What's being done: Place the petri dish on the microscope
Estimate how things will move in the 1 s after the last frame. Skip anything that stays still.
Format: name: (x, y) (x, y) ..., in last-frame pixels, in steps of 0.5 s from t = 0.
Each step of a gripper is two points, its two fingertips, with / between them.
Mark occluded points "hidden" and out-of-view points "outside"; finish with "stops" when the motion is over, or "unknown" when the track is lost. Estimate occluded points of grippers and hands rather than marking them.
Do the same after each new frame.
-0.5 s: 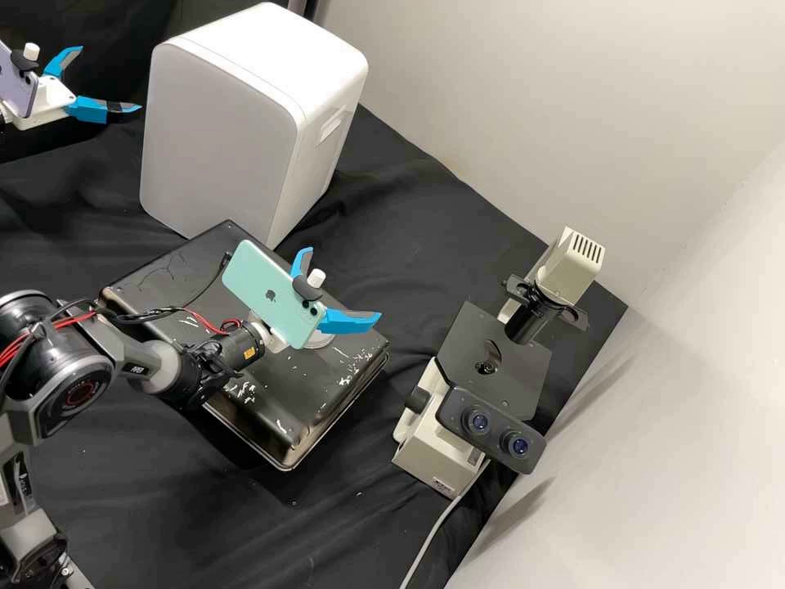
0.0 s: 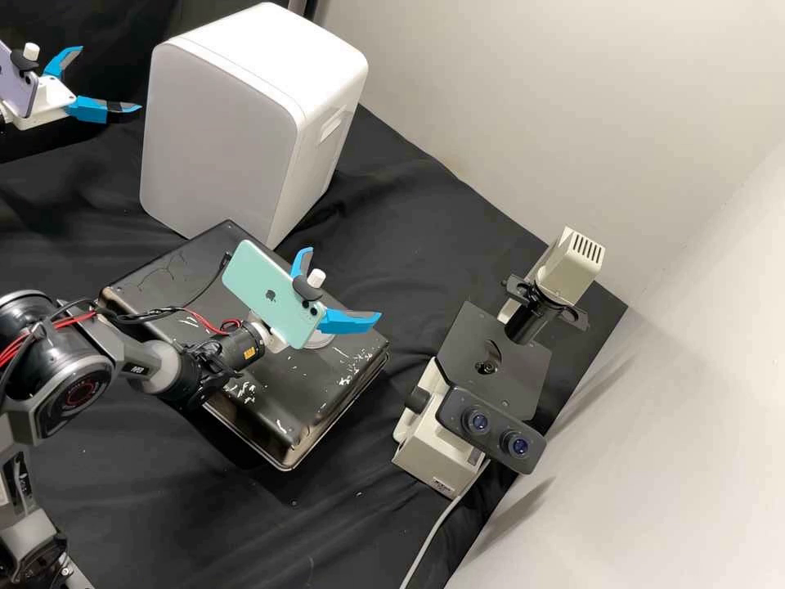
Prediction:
left gripper: (83, 47)/(142, 107) (104, 66)/(151, 137) (113, 123)/(138, 198)

